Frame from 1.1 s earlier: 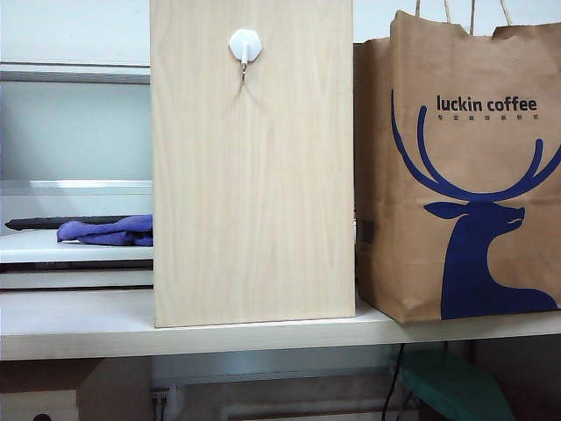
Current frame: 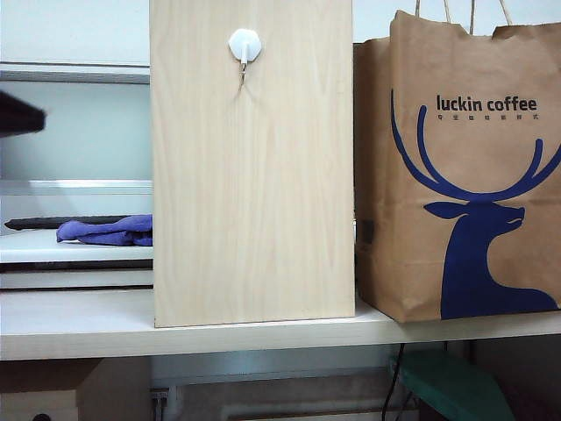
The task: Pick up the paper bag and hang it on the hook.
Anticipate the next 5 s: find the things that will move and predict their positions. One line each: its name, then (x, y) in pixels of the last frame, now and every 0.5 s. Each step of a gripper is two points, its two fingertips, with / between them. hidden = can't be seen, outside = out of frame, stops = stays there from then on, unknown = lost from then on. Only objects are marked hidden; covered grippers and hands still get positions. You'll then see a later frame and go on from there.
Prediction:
brown Luckin Coffee paper bag: (467, 169) (467, 169) (467, 169) (467, 169) (477, 148) (437, 153) (290, 242) (226, 284) (243, 327) (248, 362) (245, 367)
robot's right gripper: outside outside outside outside/(449, 6) outside outside outside (198, 75)/(199, 76) (188, 126)/(189, 126) (183, 148)/(220, 171) (196, 88)/(233, 119)

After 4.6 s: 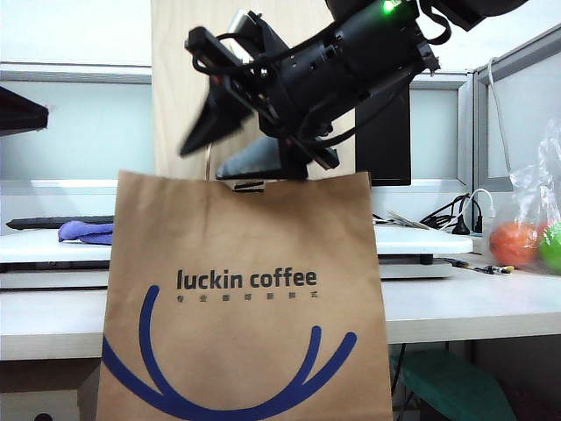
robot's left gripper: (45, 118)/(45, 118) (45, 118)/(45, 118) outside outside outside stops
robot's right gripper: (182, 153)/(219, 176) (213, 65)/(252, 99) outside outside outside outside outside outside outside stops

